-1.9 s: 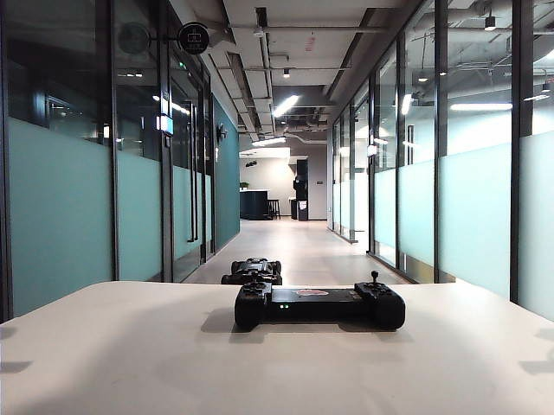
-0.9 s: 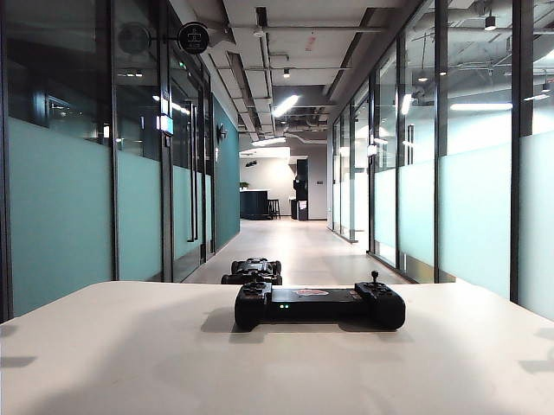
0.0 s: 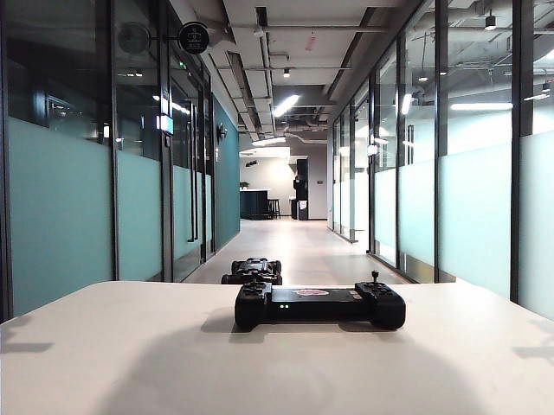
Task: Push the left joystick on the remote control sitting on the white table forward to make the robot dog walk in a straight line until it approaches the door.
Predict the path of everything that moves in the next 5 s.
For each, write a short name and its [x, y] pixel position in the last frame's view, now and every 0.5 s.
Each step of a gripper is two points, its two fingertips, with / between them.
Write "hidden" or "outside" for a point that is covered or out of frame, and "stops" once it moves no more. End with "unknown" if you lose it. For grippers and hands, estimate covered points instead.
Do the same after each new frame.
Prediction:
robot's left gripper: outside outside outside [57, 137]/[57, 137] [112, 150]/[112, 150] [117, 149]/[117, 149] [139, 179]/[139, 179] [183, 184]/[183, 184] [189, 194]/[189, 194] [201, 198]/[201, 198] [201, 202]/[201, 202]
robot's right gripper: outside outside outside outside [508, 115]/[509, 115] [483, 155]/[483, 155] [453, 194]/[453, 194] [424, 226]/[424, 226] [398, 257]/[399, 257] [379, 280]/[411, 279] [362, 280]/[410, 278]

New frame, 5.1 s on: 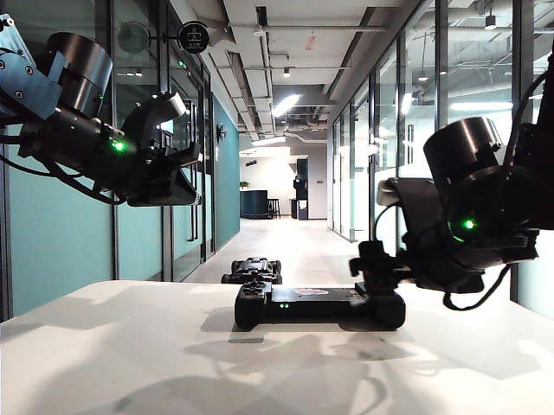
robot's left gripper: [201, 202]/[201, 202] [202, 201]/[202, 201] [202, 201]/[202, 201] [202, 201]/[202, 201] [202, 201]/[202, 201] [202, 201]/[202, 201] [202, 201]/[202, 201] [207, 210]/[207, 210] [223, 230]/[223, 230] [244, 250]/[244, 250] [255, 270]/[255, 270]
robot's right gripper: [366, 283]/[414, 281] [365, 294]/[421, 293] [353, 296]/[406, 295] [350, 301]/[402, 301] [358, 302]/[402, 303] [361, 303]/[394, 303] [361, 303]/[386, 303] [358, 304]/[385, 303] [369, 302]/[397, 301] [364, 301]/[392, 300] [364, 301]/[392, 300]

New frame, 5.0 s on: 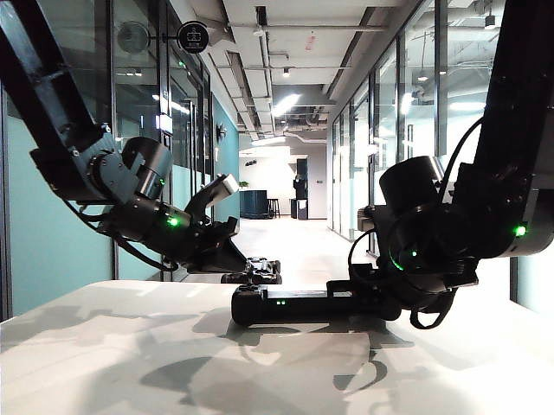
black robot dog: [254, 272] [254, 272] [254, 272] [254, 272] [258, 270] [263, 264] [268, 255] [272, 249] [276, 242] [278, 237] [280, 233]
robot's left gripper: [255, 270]/[255, 270] [259, 276]/[259, 276] stops

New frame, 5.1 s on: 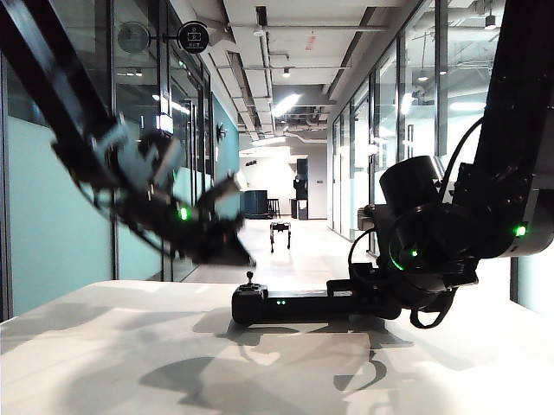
robot's left gripper: [258, 266]/[258, 266] [247, 218]/[247, 218] [234, 155]/[234, 155] [219, 144]/[219, 144] [192, 119]/[192, 119] [119, 107]/[119, 107] [45, 121]/[45, 121] outside outside stops
robot's right gripper: [364, 300]/[392, 299] [364, 300]/[392, 299] [357, 300]/[399, 298] [368, 292]/[412, 290] [416, 248]/[416, 248] [438, 215]/[438, 215] [448, 201]/[448, 201] [455, 183]/[455, 183] [474, 168]/[474, 168] [520, 186]/[520, 186] outside

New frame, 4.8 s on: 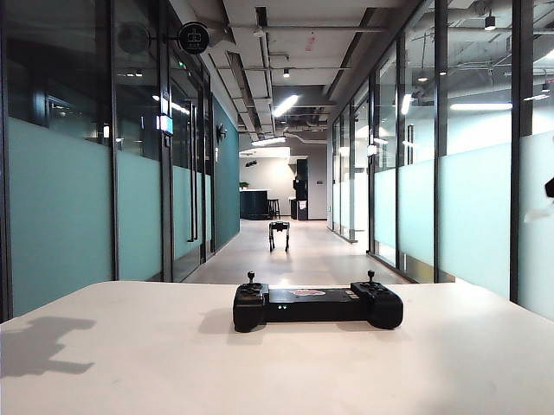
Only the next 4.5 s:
robot's right gripper: [552, 182]/[552, 182] outside outside outside stops

